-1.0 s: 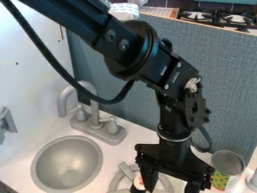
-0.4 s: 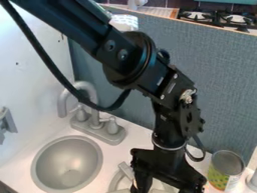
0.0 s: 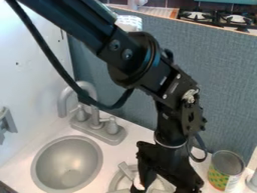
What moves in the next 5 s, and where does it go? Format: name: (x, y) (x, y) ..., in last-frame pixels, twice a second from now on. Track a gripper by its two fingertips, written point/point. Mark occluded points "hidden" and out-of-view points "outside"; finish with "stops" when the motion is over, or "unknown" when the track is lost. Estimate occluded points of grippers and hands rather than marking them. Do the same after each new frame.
black robot gripper: (145, 191)/(179, 191) (148, 191)/(181, 191) (151, 191)/(183, 191) outside outside (185, 191)/(225, 191) (227, 187)/(255, 191) (244, 190)/(255, 191) outside outside outside

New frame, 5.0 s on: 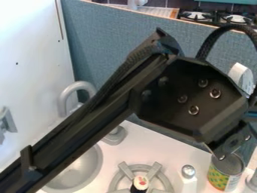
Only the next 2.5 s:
black robot gripper: outside outside outside (207, 191)/(253, 191) (184, 186)/(226, 191) (172, 182)/(213, 191)

